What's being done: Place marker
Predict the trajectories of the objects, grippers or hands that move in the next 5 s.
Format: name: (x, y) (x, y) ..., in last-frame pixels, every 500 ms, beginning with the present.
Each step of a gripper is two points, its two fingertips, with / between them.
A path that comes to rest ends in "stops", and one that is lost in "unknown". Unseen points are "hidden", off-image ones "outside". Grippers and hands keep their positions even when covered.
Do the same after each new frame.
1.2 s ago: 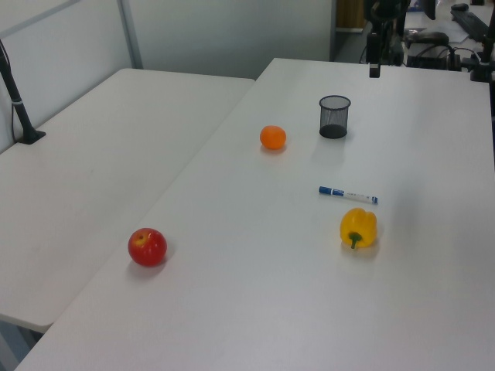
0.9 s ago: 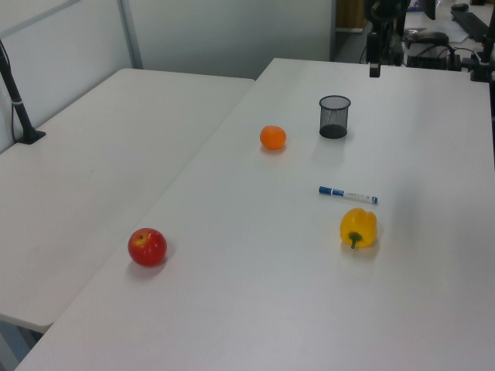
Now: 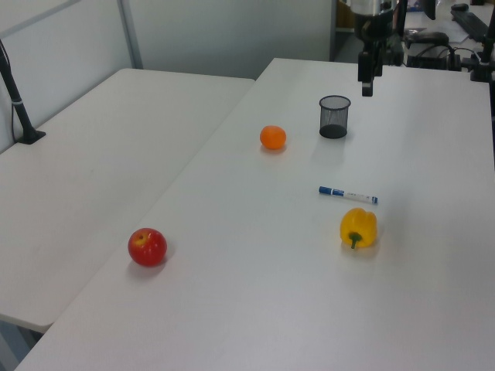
blue and white marker: (348, 195) (348, 195) (348, 195) (348, 195) (348, 195) (348, 195) (349, 192) (353, 174) (363, 129) (370, 101) (375, 86)
gripper: (376, 77)/(367, 95) (360, 105)/(352, 124) (345, 153)/(335, 172) (345, 170)/(337, 191) (341, 182)/(333, 200) (337, 190)/(334, 196) (336, 191)/(335, 194) (339, 174)/(338, 178) (347, 125)/(345, 128) (357, 100)/(355, 104) (367, 83)/(365, 86)

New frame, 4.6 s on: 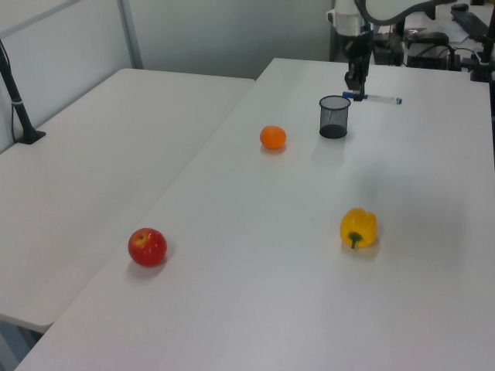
blue and white marker: (372, 98) (376, 85) (357, 74) (338, 65) (332, 77) (328, 88) (329, 100) (330, 111) stops
gripper: (359, 97)/(358, 101) (366, 83)/(364, 86) (347, 66)/(344, 68) (331, 58)/(328, 60) (324, 69)/(320, 71) (322, 81)/(318, 84) (322, 84)/(317, 87) (329, 77)/(312, 89) (319, 78)/(302, 91) (333, 85)/(320, 102) (372, 71)/(363, 89)

